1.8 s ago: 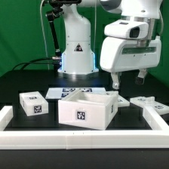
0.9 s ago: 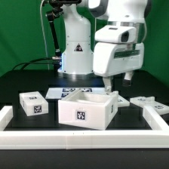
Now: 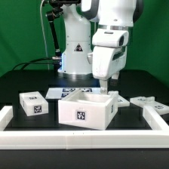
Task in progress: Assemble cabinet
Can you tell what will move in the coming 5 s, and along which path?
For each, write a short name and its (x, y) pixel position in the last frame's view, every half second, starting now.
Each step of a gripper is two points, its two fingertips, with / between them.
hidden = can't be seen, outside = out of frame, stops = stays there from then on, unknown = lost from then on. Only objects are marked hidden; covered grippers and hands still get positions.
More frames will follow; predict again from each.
white cabinet body: (89, 109) (89, 109) (89, 109) (89, 109) (89, 108) (89, 108) (99, 110) (101, 111) (118, 114) (128, 117) (129, 118)
robot gripper: (104, 94)/(114, 86) (103, 99)/(112, 90) (103, 104)/(111, 95) (105, 103)/(109, 98) (106, 101)/(108, 100) (106, 101)/(108, 100) (110, 102)/(110, 100) (111, 102)/(111, 100) (125, 105)/(123, 103) (133, 107)/(131, 105) (134, 108)/(132, 106)

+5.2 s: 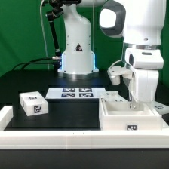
robot gripper: (134, 109)/(133, 107) (135, 106)/(131, 99) (133, 95)/(131, 88) (134, 92)/(126, 84) (142, 92)/(129, 83) (150, 94)/(131, 84) (156, 97)/(133, 87) (160, 101)/(136, 89) (161, 105)/(137, 92) (157, 105)/(140, 96) (152, 102)/(144, 97)

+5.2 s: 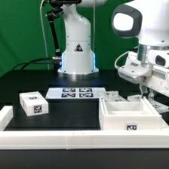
white cabinet door: (148, 104) (141, 97) (133, 91) (127, 89) (126, 89) (127, 90) (128, 91) (129, 92) stops
robot gripper: (150, 101)/(145, 98) (143, 95)/(138, 92) (134, 89)/(130, 88) (127, 87)/(124, 85) (126, 87)/(124, 85) (127, 88)/(125, 86) (128, 89)/(126, 87) (129, 89)/(127, 88) stops

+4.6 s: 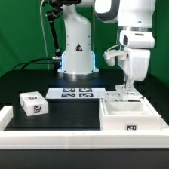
white cabinet door: (129, 92) (129, 92) (130, 93) (130, 94) (131, 97) (133, 99) (134, 100) (135, 102) (137, 105) (139, 108) (139, 109)
robot gripper: (129, 90)/(127, 88) (130, 89)/(128, 88) (130, 90)/(128, 88) (130, 91)/(128, 89) (131, 93)/(129, 91) (133, 95)/(131, 94) (135, 96)/(133, 95) (136, 98)/(133, 97) (137, 101)/(135, 99) (140, 105)/(137, 102) (140, 105)/(136, 102)

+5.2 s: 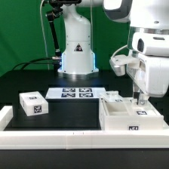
robot gripper: (142, 105)/(136, 99) (144, 102)/(134, 90) (138, 92)/(129, 81) (137, 90)/(123, 79) (137, 90)/(120, 79) (128, 86)/(112, 75) (125, 87)/(109, 75) (126, 88)/(108, 76) (125, 92)/(107, 79) (124, 99)/(106, 85) (121, 100)/(106, 88)

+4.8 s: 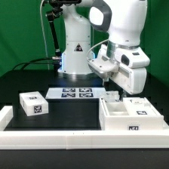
white cabinet door: (114, 99) (113, 97) (112, 94) (110, 89) (107, 82) (106, 83) (105, 85) (106, 86) (108, 88) (111, 90) (110, 92)
robot gripper: (123, 102)/(106, 88) (119, 98)/(108, 88) (116, 94)/(109, 89) (112, 87)/(109, 85) (108, 80)/(105, 78) (107, 81)/(104, 79) (106, 82)/(103, 80) (107, 84)/(104, 82) (109, 85)/(107, 84) (111, 87)/(109, 85) (111, 89)/(109, 87)

